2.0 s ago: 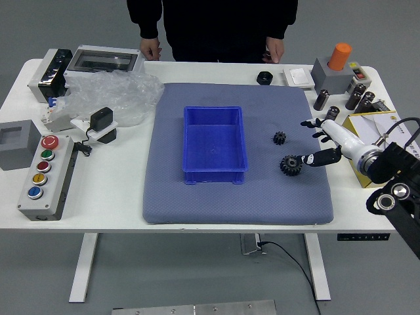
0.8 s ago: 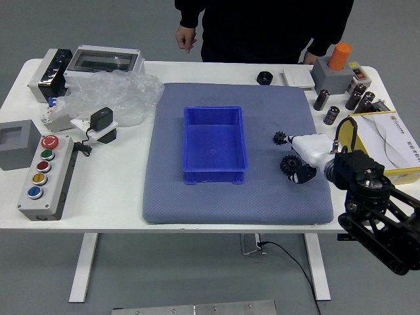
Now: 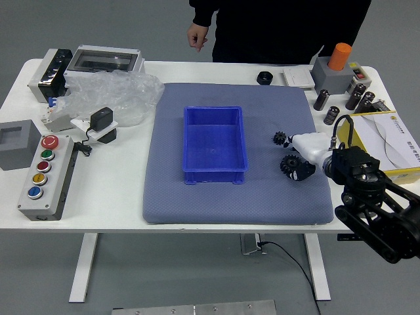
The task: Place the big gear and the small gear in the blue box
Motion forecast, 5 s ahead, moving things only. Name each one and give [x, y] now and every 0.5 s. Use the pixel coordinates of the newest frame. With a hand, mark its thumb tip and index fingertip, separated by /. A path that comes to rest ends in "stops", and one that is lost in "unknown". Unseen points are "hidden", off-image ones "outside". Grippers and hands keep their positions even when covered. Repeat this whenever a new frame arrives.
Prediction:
big black gear: [291, 165] [291, 165] [289, 165] [287, 164] [277, 161] [280, 160] stops
white and black robot hand: [289, 175]/[284, 146] [290, 177]/[287, 154] [288, 174]/[287, 156] [287, 170]/[287, 152] [287, 154]/[290, 138] [287, 151]/[288, 132] [280, 160]/[285, 135] [273, 168]/[280, 142] [272, 170]/[278, 145] [275, 169]/[279, 149] [279, 163]/[281, 144]
human hand on the left: [199, 50]/[192, 47] [201, 46]/[194, 51] [201, 39]/[204, 47] [206, 39]/[208, 43] [206, 40]/[205, 44] [207, 41]/[204, 45] [207, 42]/[204, 46] [206, 42]/[204, 47] [205, 41]/[203, 45] stops

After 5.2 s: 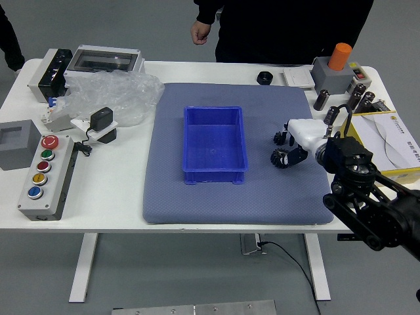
big black gear: [281, 158] [280, 160] [280, 159] [280, 159] [280, 159] [279, 159] [279, 159] [279, 152] [279, 135] [254, 115] [226, 133]
white and black robot hand: [281, 159]/[282, 140] [284, 155]/[284, 137] [281, 159]/[284, 138] [276, 164]/[283, 140] [272, 167]/[281, 144] [272, 168]/[280, 147] [274, 165]/[279, 149] [274, 159]/[279, 143] [273, 143]/[279, 126] [249, 125]/[254, 105] [222, 133]/[226, 108]
human hand on the left: [201, 40]/[199, 44] [202, 40]/[200, 44] [203, 40]/[201, 44] [203, 41]/[201, 45] [202, 40]/[200, 44] [204, 39]/[202, 44] [211, 39]/[208, 43] [207, 37]/[204, 42] stops

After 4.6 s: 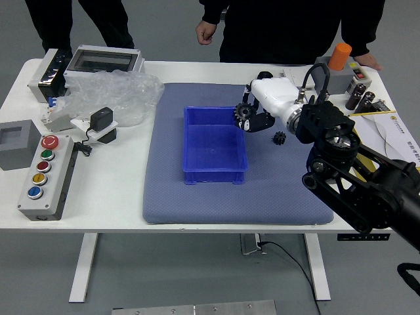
big black gear: [245, 114] [222, 138] [203, 156] [196, 161] stops
white and black robot hand: [240, 124]/[244, 103] [218, 136]/[222, 110] [206, 139]/[213, 106] [226, 136]/[236, 101] [255, 138]/[262, 113] [259, 140]/[265, 116] [263, 141]/[267, 119] [266, 142]/[270, 123] [270, 144]/[272, 126] [273, 145]/[275, 129] [277, 146]/[277, 133]
human hand on the left: [207, 39]/[204, 44] [207, 39]/[204, 44] [202, 40]/[198, 46] [193, 49]/[189, 55] [193, 59]/[191, 63] [194, 62]/[192, 67] [195, 64]/[193, 71] [196, 67]/[194, 75] [197, 70]/[195, 79] [198, 73]/[196, 83] [199, 76]/[197, 87]
human hand on the right: [359, 64]/[380, 70] [359, 64]/[380, 70] [359, 64]/[380, 70] [357, 63]/[376, 69] [350, 62]/[367, 67] [339, 63]/[358, 67] [329, 64]/[349, 67] [318, 64]/[340, 67] [308, 65]/[331, 67] [297, 66]/[322, 67] [286, 67]/[313, 68]

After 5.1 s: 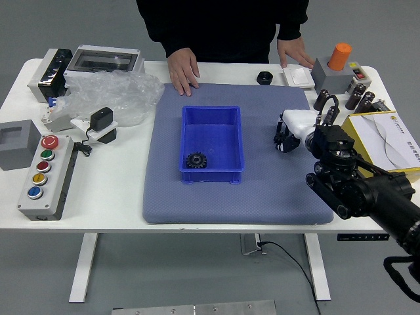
small black gear: [280, 138] [280, 138] [280, 138] [283, 132] [278, 121] [257, 111] [222, 117] [215, 133] [207, 149] stops
white and black robot hand: [278, 146]/[278, 133] [280, 144]/[278, 131] [280, 144]/[279, 131] [282, 138]/[282, 125] [278, 127]/[278, 114] [259, 118]/[257, 103] [225, 126]/[221, 109] [217, 135]/[216, 119] [217, 122]/[226, 103] [260, 90]/[273, 71] [283, 72]/[298, 56]
human hand on the left: [199, 76]/[198, 87] [192, 72]/[189, 76] [184, 72]/[178, 70] [182, 74]/[176, 72] [182, 74]/[176, 72] [182, 74]/[175, 72] [182, 74]/[175, 72] [182, 74]/[175, 72] [184, 74]/[178, 73] [192, 73]/[188, 76] [201, 81]/[198, 88]

